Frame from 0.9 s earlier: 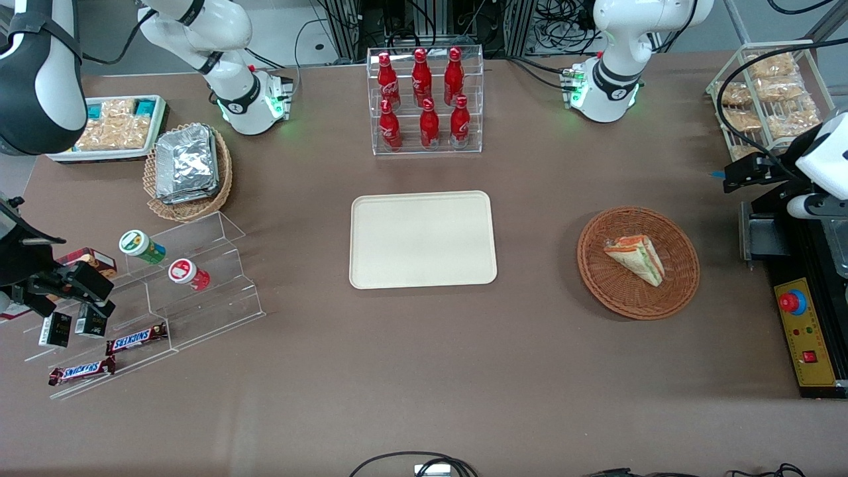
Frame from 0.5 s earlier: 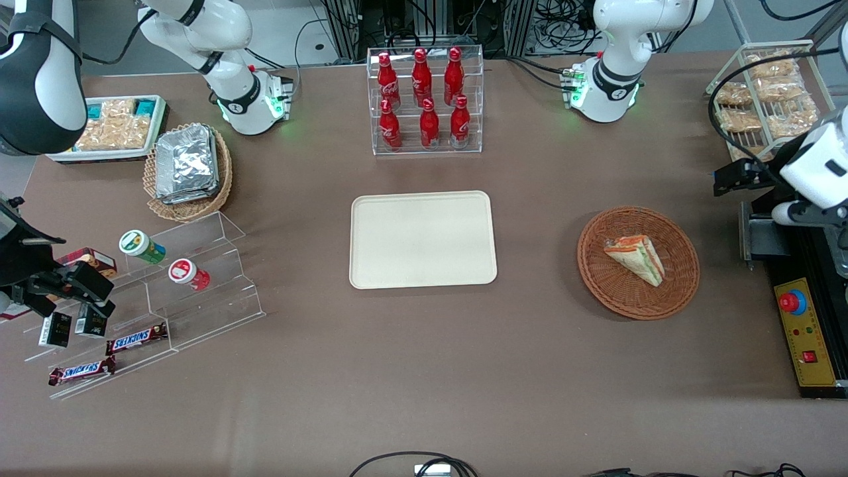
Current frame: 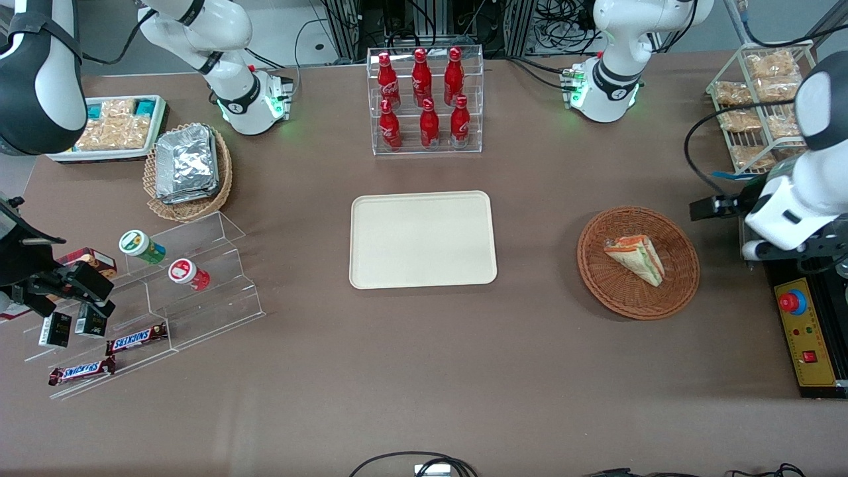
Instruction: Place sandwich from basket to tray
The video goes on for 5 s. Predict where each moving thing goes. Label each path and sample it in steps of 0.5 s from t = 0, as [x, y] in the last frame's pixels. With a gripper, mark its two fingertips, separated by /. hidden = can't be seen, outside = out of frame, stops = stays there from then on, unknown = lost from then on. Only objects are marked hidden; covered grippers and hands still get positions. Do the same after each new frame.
wrapped triangular sandwich: [636, 257] [636, 257] [636, 257] [636, 257] [636, 257] [636, 257] [637, 257] [640, 256] [633, 257] [582, 251] [532, 241]
gripper: [694, 216]/[743, 211] [668, 244]/[710, 231] [646, 258]/[680, 240] [634, 261]/[663, 239] [624, 267]/[651, 245] [626, 264]/[645, 248] [634, 257]/[644, 249] [640, 251]/[647, 247] [634, 248]/[642, 245] [575, 238]/[584, 237] [515, 216]/[523, 217]

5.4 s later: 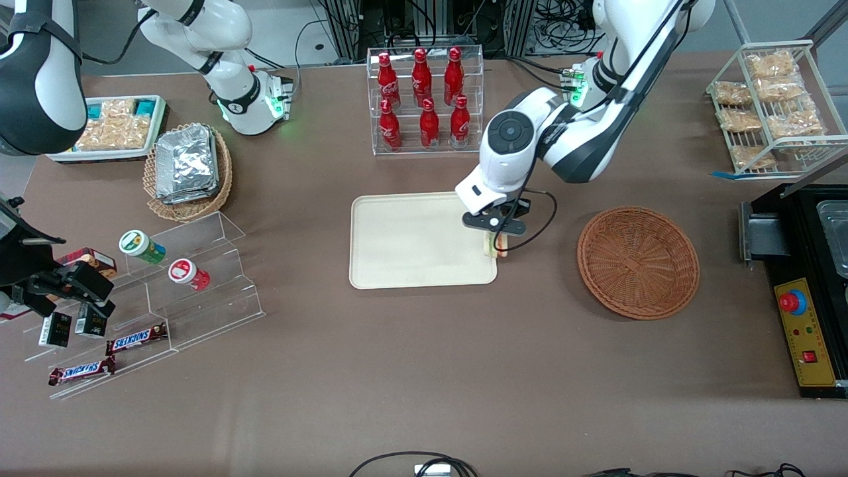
wrapped triangular sandwich: [497, 233] [480, 232] [466, 232] stops
gripper: [492, 216]/[500, 217] [477, 219]/[485, 221] [458, 223]/[464, 224] [459, 223]/[465, 225] [450, 222]/[471, 224] [456, 234]/[481, 234] [486, 265]/[514, 260] [561, 278]/[588, 268] [622, 268]/[663, 251] [676, 237]/[724, 227] [727, 191]/[782, 191]

